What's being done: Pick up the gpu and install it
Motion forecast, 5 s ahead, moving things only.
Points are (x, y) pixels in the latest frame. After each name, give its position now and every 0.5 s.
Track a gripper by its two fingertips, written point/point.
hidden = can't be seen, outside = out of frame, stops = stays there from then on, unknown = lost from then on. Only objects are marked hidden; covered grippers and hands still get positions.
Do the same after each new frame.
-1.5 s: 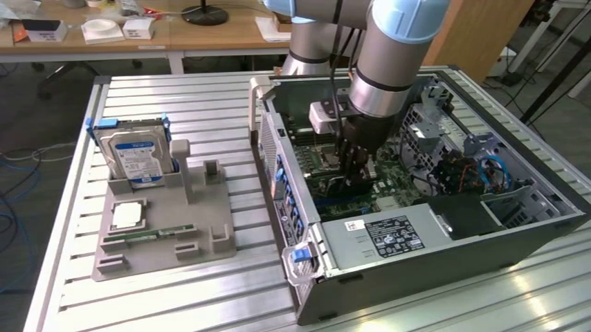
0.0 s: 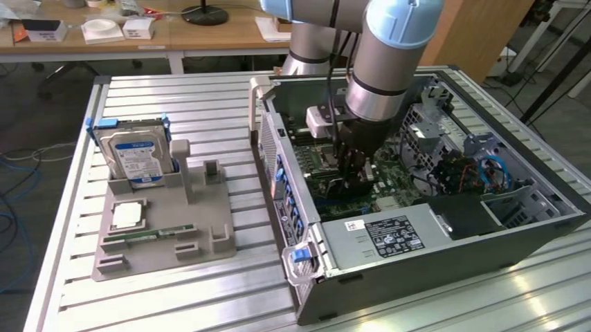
gripper: (340, 185)/(343, 192) (340, 185)/(343, 192) (340, 185)/(343, 192) (339, 184)/(343, 193) (339, 179)/(345, 194) (341, 172)/(348, 187) (344, 169)/(348, 178) (346, 173)/(346, 174) stops

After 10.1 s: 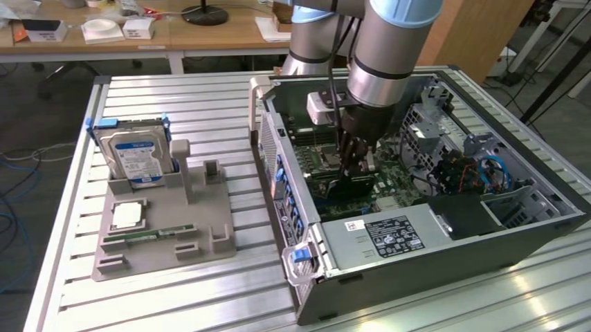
gripper: (343, 181)/(343, 181) (343, 181)/(343, 181) (344, 178)/(344, 178) (338, 176)/(338, 176) (328, 176)/(328, 177) (322, 175)/(322, 175) (316, 173)/(316, 174) (308, 173)/(308, 174) stops

